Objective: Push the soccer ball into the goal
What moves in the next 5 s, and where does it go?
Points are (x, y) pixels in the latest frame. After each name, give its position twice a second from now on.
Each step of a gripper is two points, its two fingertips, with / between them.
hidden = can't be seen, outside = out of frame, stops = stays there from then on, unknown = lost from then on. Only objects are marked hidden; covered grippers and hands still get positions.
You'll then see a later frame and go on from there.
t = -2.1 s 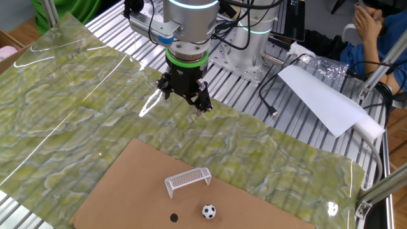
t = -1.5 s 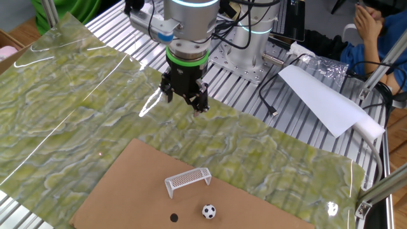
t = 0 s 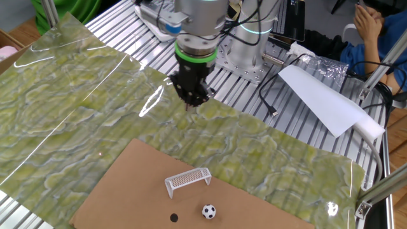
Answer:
gripper: (189, 110)/(189, 110) (202, 112)/(202, 112) (215, 118)/(215, 118) (219, 124)/(219, 124) (226, 130)/(226, 130) (227, 133)/(227, 133) stops

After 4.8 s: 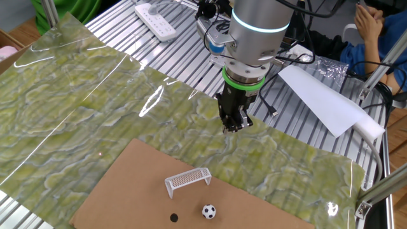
gripper: (227, 134)/(227, 134) (228, 134)/(228, 134) (228, 133)/(228, 133) (227, 133)/(227, 133) (228, 134)/(228, 134) (228, 134)/(228, 134) (236, 137)/(236, 137) (244, 146)/(244, 146) (246, 155)/(246, 155) (243, 169)/(243, 169) (241, 184)/(241, 184)

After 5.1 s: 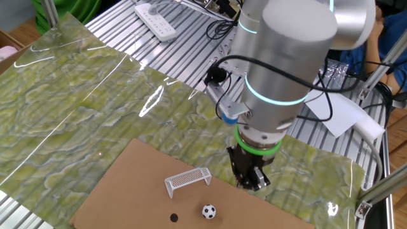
gripper: (241, 187)/(241, 187) (239, 193)/(239, 193) (237, 198)/(237, 198) stops

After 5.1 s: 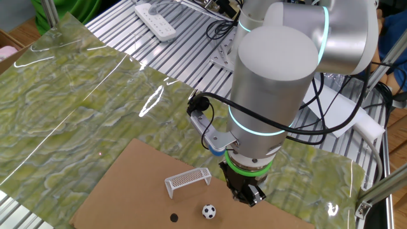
gripper: (237, 198)/(237, 198) (237, 198)/(237, 198) (237, 199)/(237, 199) (237, 202)/(237, 202) (236, 217)/(236, 217) (235, 223)/(235, 223) (233, 219)/(233, 219) (228, 219)/(228, 219) (226, 220)/(226, 220) stops

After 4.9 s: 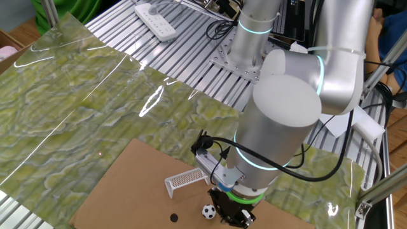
black and white soccer ball: (209, 211) (209, 211) (208, 211) (207, 211) (193, 199) (187, 194) hidden hidden hidden hidden (200, 174)
gripper: (224, 221)/(224, 221) (223, 220)/(223, 220) (223, 221)/(223, 221) (214, 220)/(214, 220) (215, 219)/(215, 219) (214, 219)/(214, 219) (214, 219)/(214, 219) (214, 219)/(214, 219) (214, 217)/(214, 217) (213, 202)/(213, 202) (214, 186)/(214, 186)

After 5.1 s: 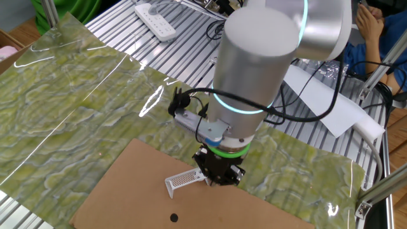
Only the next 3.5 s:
gripper: (213, 185)/(213, 185) (212, 176)/(212, 176) (202, 157)/(202, 157) (196, 147)/(196, 147) stops

